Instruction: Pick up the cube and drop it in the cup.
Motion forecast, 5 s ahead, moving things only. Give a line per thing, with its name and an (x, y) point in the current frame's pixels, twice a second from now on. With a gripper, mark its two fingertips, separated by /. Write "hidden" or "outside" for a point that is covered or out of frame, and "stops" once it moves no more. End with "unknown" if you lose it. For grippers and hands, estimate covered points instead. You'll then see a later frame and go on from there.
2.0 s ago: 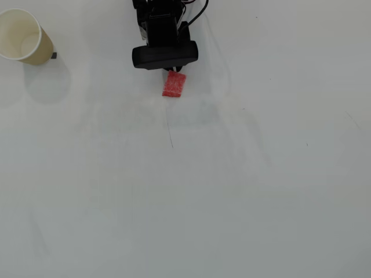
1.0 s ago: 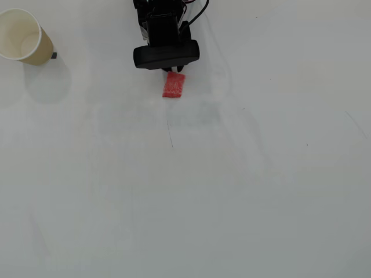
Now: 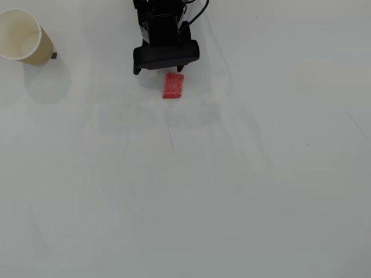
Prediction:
gripper: (177, 71)/(140, 76) (185, 74)/(148, 82) (189, 71)/(152, 82) (187, 70)/(150, 80) (189, 76)/(151, 86) (188, 80)/(150, 89) (188, 83)/(149, 92) (188, 86)/(150, 95) (185, 90)/(147, 97) (184, 93)/(151, 99) (182, 87)/(169, 89)

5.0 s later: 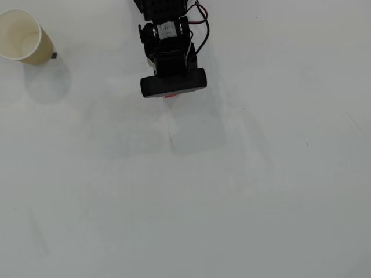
red cube: (172, 85) hidden (168, 90) (144, 92) (113, 89) (71, 77) (36, 52) (12, 23) (2, 16) (4, 25) (8, 30)
gripper: (182, 87)/(169, 89) (182, 83)/(169, 85) (180, 91)/(168, 93) (159, 103)/(145, 102) (121, 101)/(108, 97) (80, 93)/(67, 84) (36, 69)/(25, 56) (4, 34)/outside outside outside (15, 42)/(7, 29)

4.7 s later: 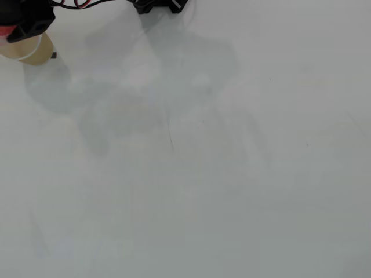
red cube: (5, 30) (10, 30) (15, 30) (23, 39) (28, 44) stops
gripper: (1, 43)/outside (16, 42)/(8, 29) (16, 42)/(8, 29) (18, 45)/outside (16, 46)/outside (20, 55)/(13, 44) (75, 94)/(75, 94) (160, 99)/(160, 99) (176, 81)/(176, 81) (175, 69)/(173, 70) (178, 69)/(175, 69)

